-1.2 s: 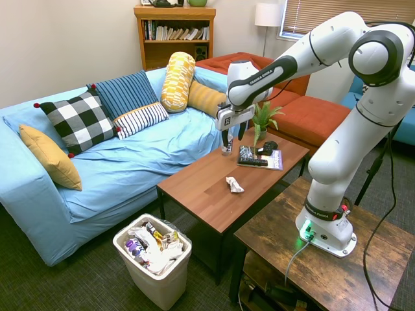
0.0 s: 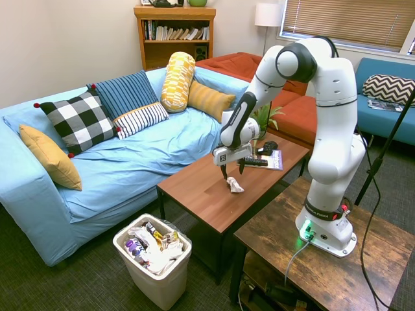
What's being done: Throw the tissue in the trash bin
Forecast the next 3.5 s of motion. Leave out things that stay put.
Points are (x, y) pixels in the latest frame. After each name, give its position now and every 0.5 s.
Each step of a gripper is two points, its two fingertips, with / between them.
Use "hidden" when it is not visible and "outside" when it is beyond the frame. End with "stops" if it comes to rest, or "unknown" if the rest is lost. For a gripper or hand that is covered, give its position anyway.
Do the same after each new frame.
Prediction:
crumpled white tissue: (235, 185) (235, 185) (235, 185) (234, 184) (219, 180) (189, 191) (170, 211) (165, 220)
robot gripper: (226, 179)/(241, 174) (228, 186)/(242, 180) (230, 187)/(240, 181) (231, 184)/(236, 181) (216, 180)/(220, 178) (185, 192)/(188, 190) (162, 213)/(167, 207) (154, 222)/(162, 213)

